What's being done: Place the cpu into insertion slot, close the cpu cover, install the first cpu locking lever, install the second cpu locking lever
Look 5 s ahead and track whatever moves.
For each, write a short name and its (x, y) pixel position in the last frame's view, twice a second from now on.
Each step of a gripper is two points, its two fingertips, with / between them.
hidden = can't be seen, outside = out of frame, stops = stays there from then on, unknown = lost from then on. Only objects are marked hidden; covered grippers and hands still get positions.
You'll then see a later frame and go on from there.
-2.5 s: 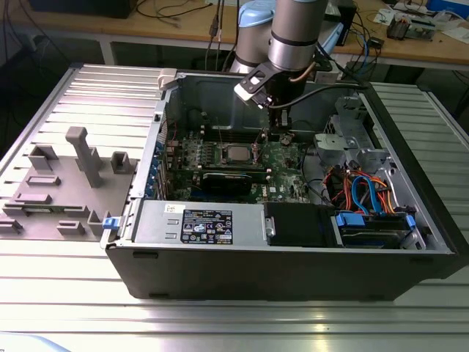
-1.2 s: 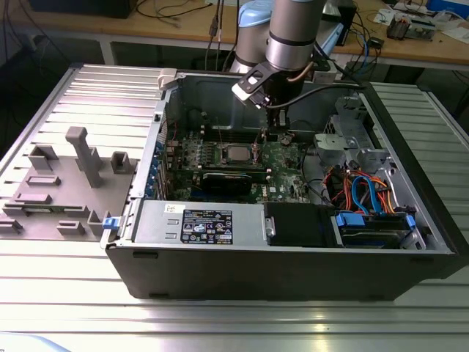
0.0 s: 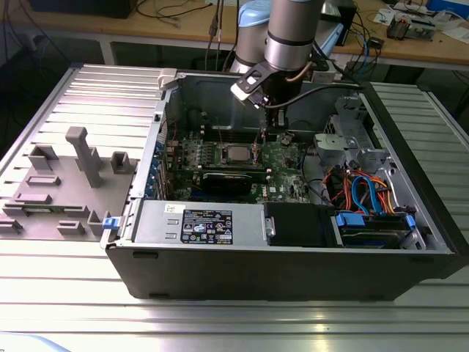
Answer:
metal CPU socket cover: (256, 141) (256, 141) (256, 141) (255, 141) (255, 141) (255, 141) (253, 141) (239, 152) stops

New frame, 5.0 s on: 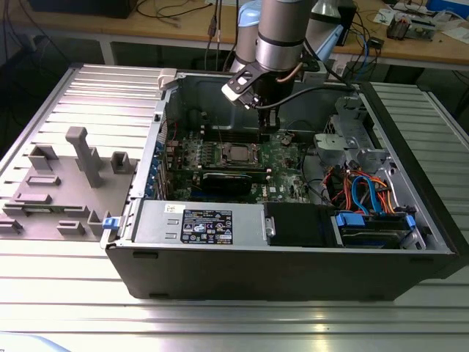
metal CPU locking lever: (257, 147) (256, 147) (255, 147) (254, 147) (254, 147) (253, 147) (251, 147) (248, 149) (246, 151) (243, 156) (243, 156)
gripper: (263, 140)/(263, 140) (260, 141)/(260, 141) (258, 141)/(258, 141) (258, 141)/(258, 141) (258, 141)/(258, 141) (256, 142)/(256, 141) (249, 142)/(249, 142) (245, 144)/(245, 144) (237, 146)/(237, 146) (231, 151)/(231, 151) (231, 151)/(231, 151)

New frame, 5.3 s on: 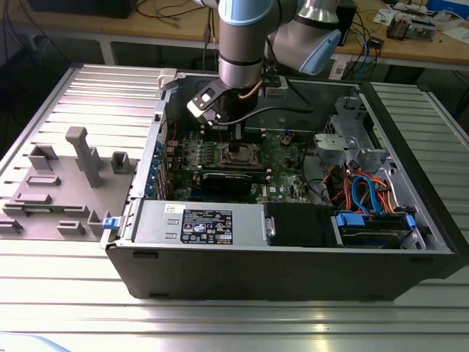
gripper: (234, 151)/(234, 151) (239, 151)/(239, 151) (240, 151)/(240, 151) (241, 151)/(240, 151) (241, 151)/(241, 151) (241, 149)/(241, 149) (241, 145)/(241, 145) stops

